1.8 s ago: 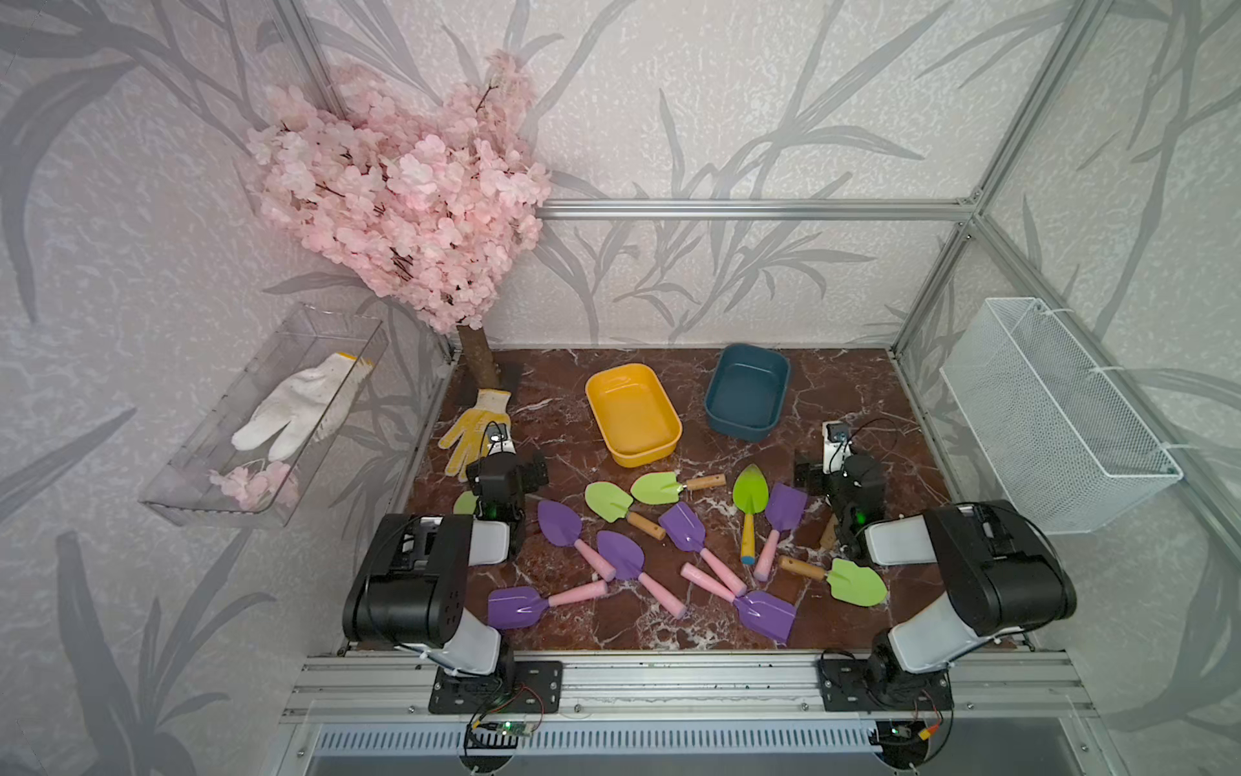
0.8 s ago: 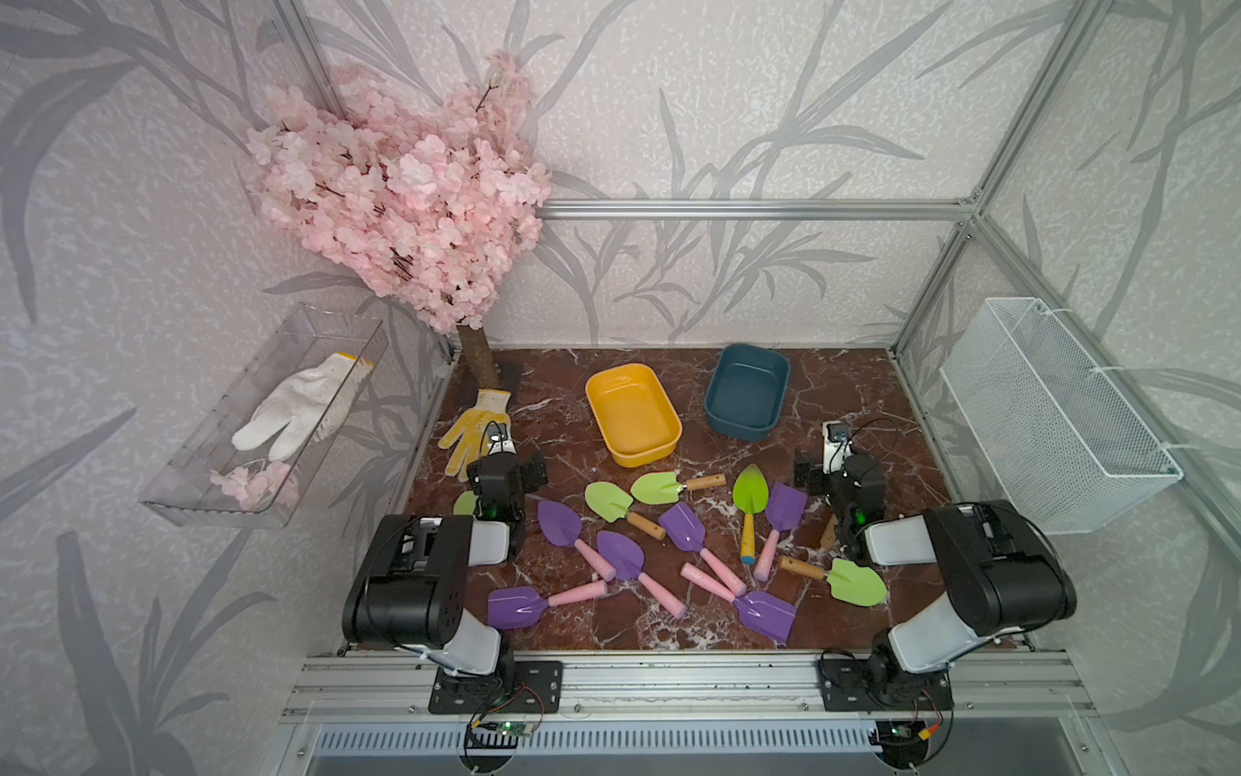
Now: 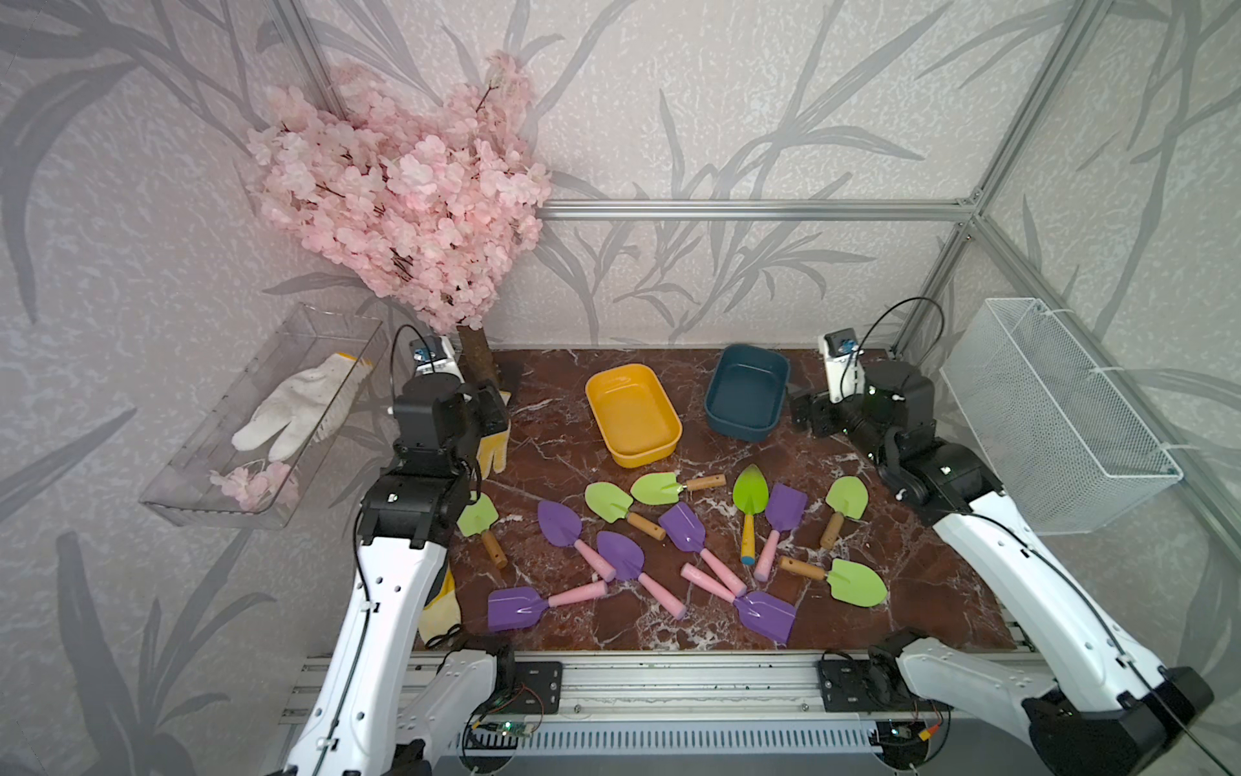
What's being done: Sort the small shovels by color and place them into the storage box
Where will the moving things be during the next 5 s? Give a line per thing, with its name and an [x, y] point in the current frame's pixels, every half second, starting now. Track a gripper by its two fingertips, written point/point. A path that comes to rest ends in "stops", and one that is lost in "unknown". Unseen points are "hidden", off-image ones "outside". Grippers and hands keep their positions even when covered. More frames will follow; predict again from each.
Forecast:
robot's left gripper: [461, 388]/[494, 379] [528, 460]/[558, 447] [570, 551]/[591, 525] [577, 592]/[593, 562] [577, 603]/[594, 572] [571, 614]/[588, 582] [570, 620]/[586, 588] stops
robot's right gripper: [787, 385]/[845, 368] [759, 443]/[812, 432] [762, 460]/[816, 454] [767, 466]/[820, 461] stops

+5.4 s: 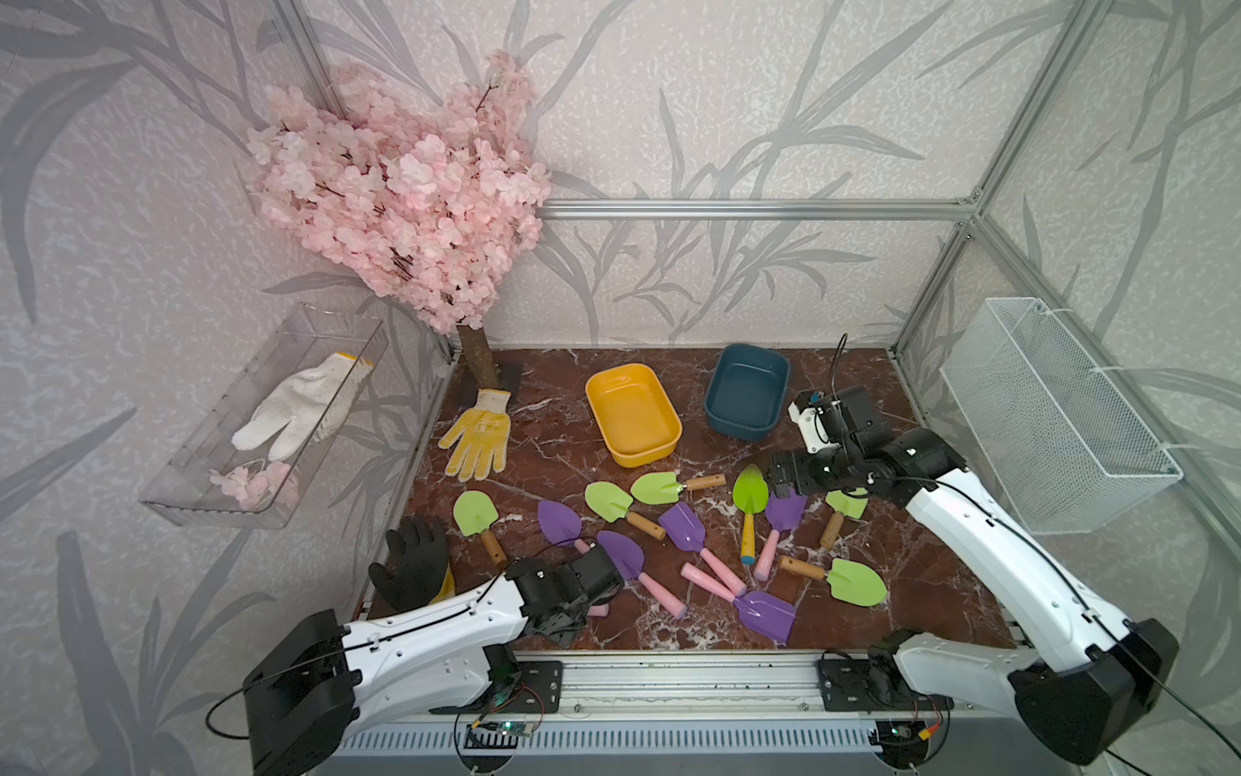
purple square shovel with pink handle: [545, 601] [545, 602] [545, 604] [549, 602] [568, 588] stops
robot's left gripper: [568, 620]/[579, 598] [567, 619]/[577, 600] [566, 616]/[574, 601] [567, 617]/[573, 605] [566, 596]/[571, 587] [567, 603]/[581, 578] [594, 606]/[608, 579] [598, 611]/[613, 585] [608, 614]/[622, 590] [609, 621]/[621, 602] [603, 620]/[611, 608]

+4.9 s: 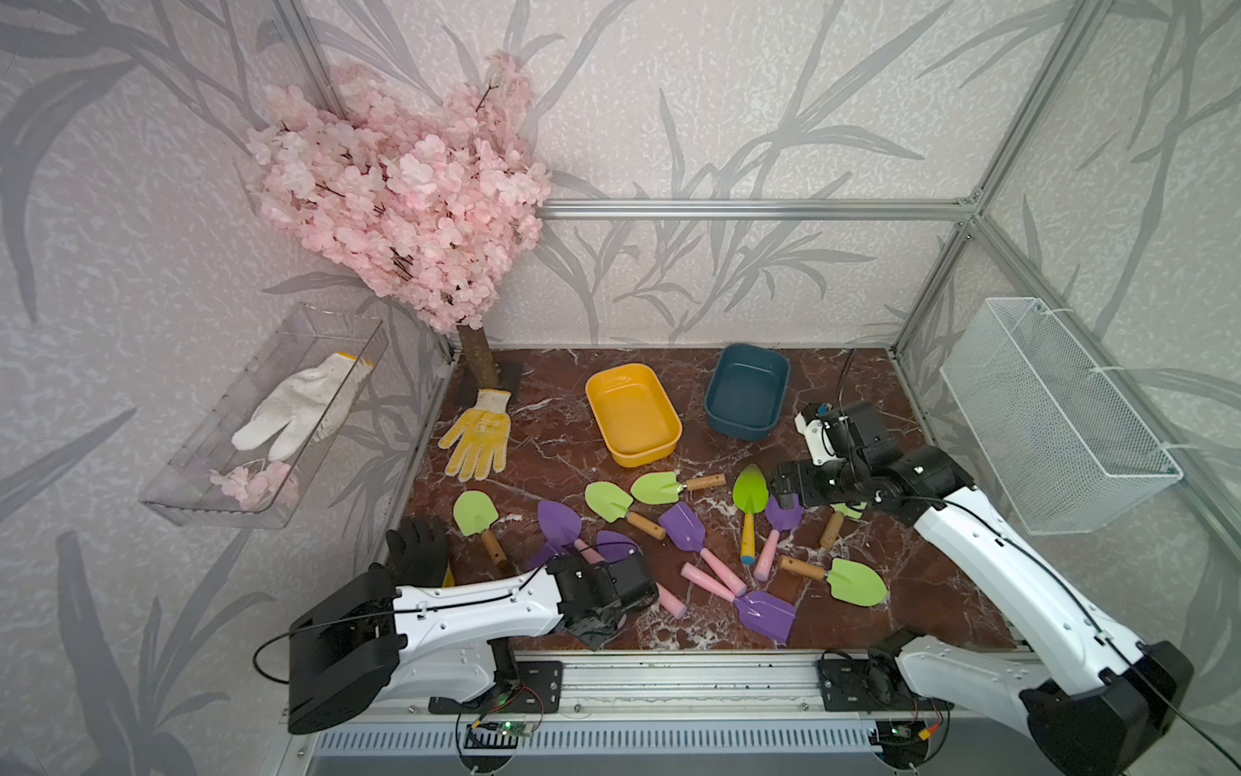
purple square shovel with pink handle: [576, 582] [560, 582] [515, 549] [559, 442] [625, 367] [628, 391] [627, 408] [626, 413] stops
robot's left gripper: [605, 620]/[613, 608] [593, 624]/[601, 612] [538, 602]/[546, 588] [587, 491]/[599, 481] [647, 403]/[659, 399] [637, 415]/[648, 411] [634, 434]/[643, 429] [633, 439]/[643, 435] [630, 446]/[639, 442] stops

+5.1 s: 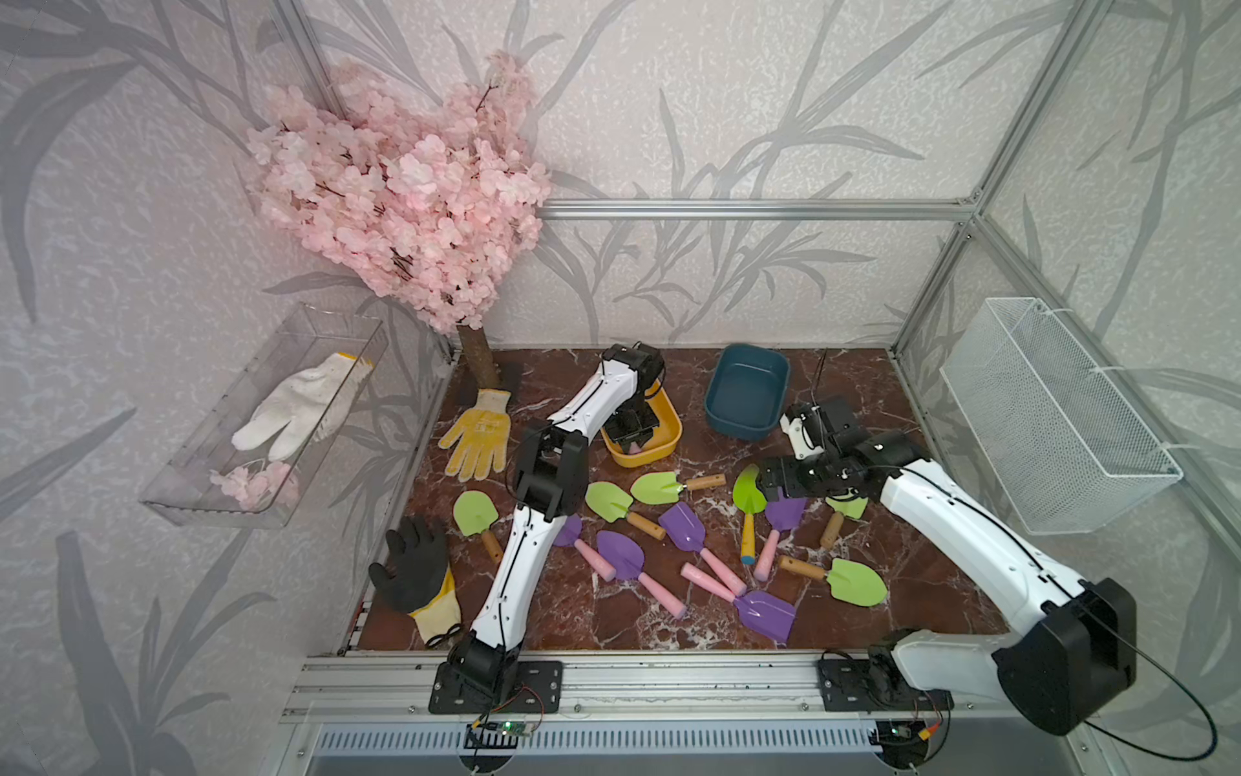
dark teal storage box: [747, 392] [747, 392] [747, 392] [747, 392] [745, 392] [737, 395] [729, 400] [724, 407] stops
robot's left gripper: [626, 450]/[637, 446] [624, 449]/[641, 443] [621, 421]/[649, 408] [604, 415]/[635, 400] [584, 432]/[616, 417] [573, 440]/[605, 425] [567, 446]/[600, 430] [561, 453]/[595, 437] [561, 452]/[594, 436] [555, 468]/[589, 452] [554, 489]/[588, 474]
robot's right gripper: [758, 483]/[805, 481] [757, 484]/[805, 482] [760, 447]/[807, 452] [759, 420]/[801, 432] [751, 404]/[779, 411] [765, 410]/[774, 411] [765, 413]/[768, 413] [757, 421]/[760, 421] [754, 420]/[771, 420] [786, 420]/[810, 423] [815, 498]/[840, 504]

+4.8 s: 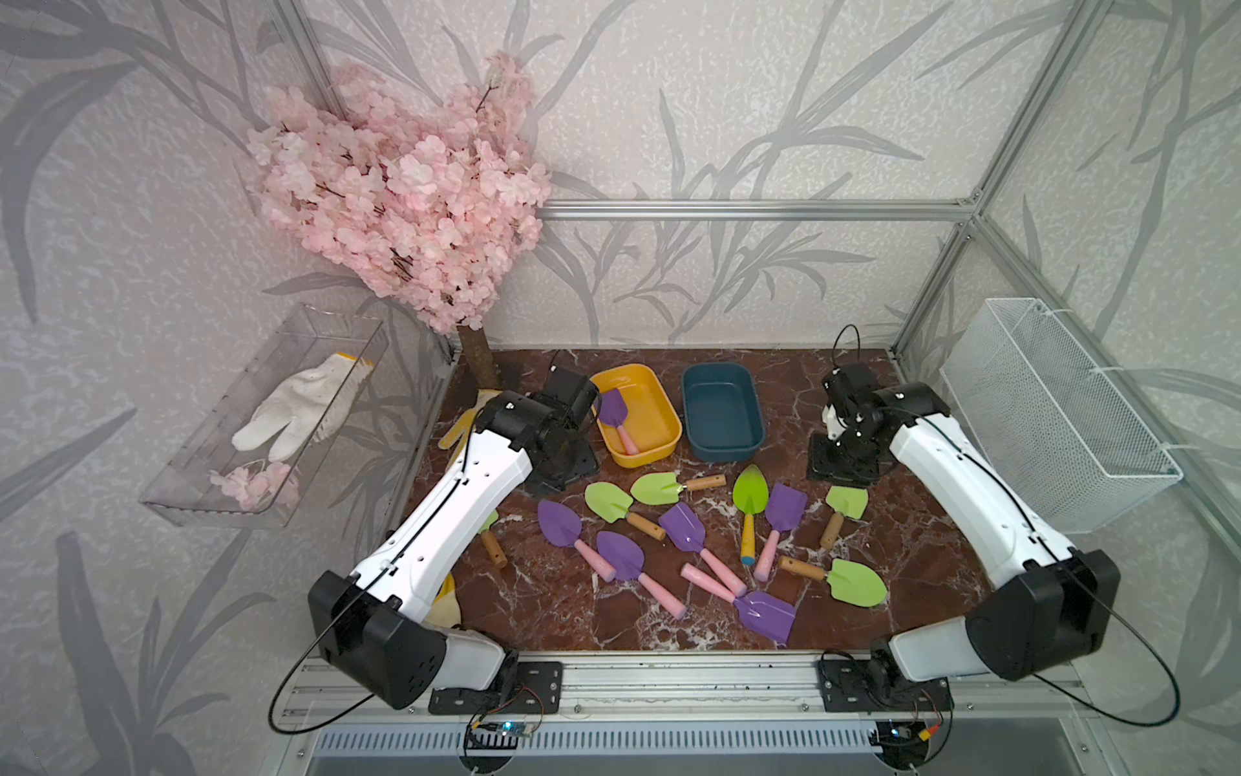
light green shovel with wooden handle: [842, 510] [842, 510] [842, 510] [842, 510] [844, 509] [845, 508] [839, 471] [812, 387] [760, 355] [715, 382] [712, 401]
robot's right gripper: [808, 476]/[832, 481] [823, 519]/[847, 529] [824, 520]/[847, 534] [821, 527]/[845, 542] [820, 531]/[842, 545] [824, 535]/[836, 542] [836, 513]/[849, 520] [822, 421]/[836, 424] [754, 392]/[766, 392] [713, 413]/[724, 413] [707, 433]/[718, 434]

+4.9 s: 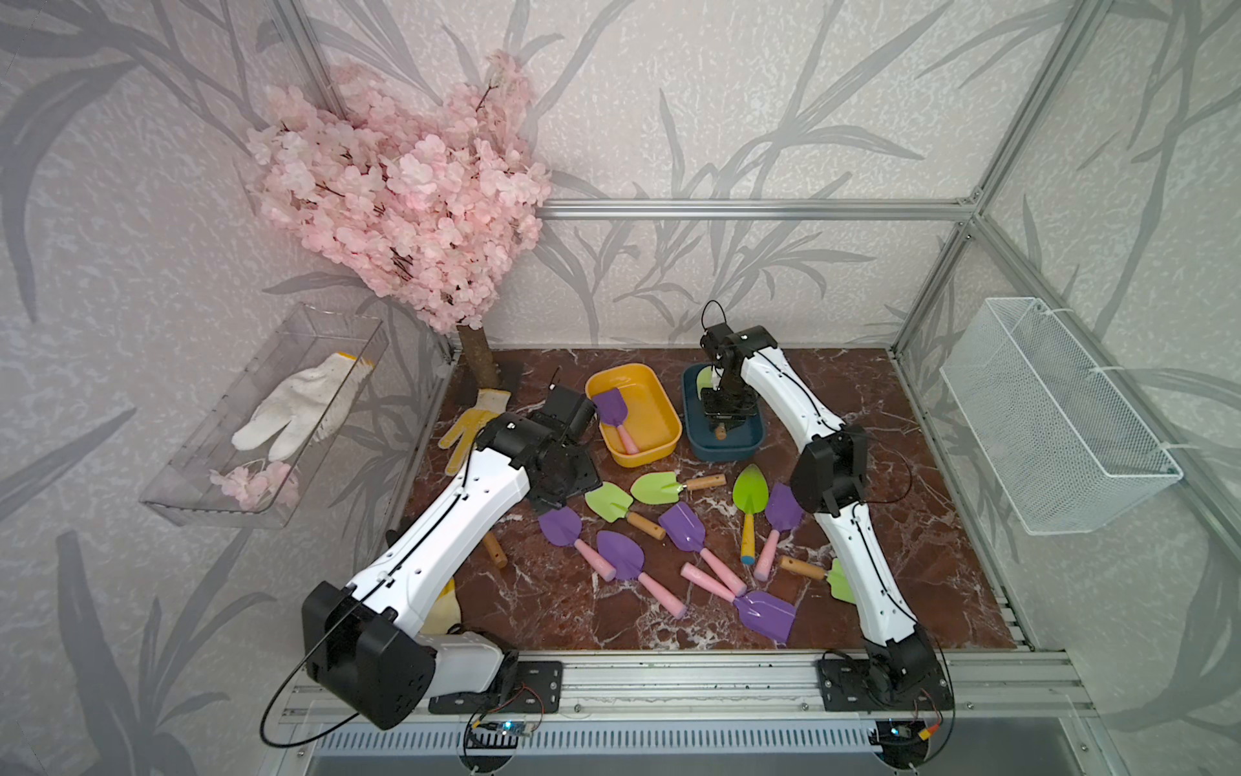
robot's right gripper: [710, 429]/[721, 429] [703, 438]/[714, 439] [700, 443]/[711, 444] [698, 442]/[709, 444] [696, 442]/[707, 443] [696, 442]/[707, 443] [693, 441]/[707, 442] [693, 435]/[713, 437] [706, 397]/[727, 400] [745, 385]/[770, 387] [777, 462]/[803, 466]

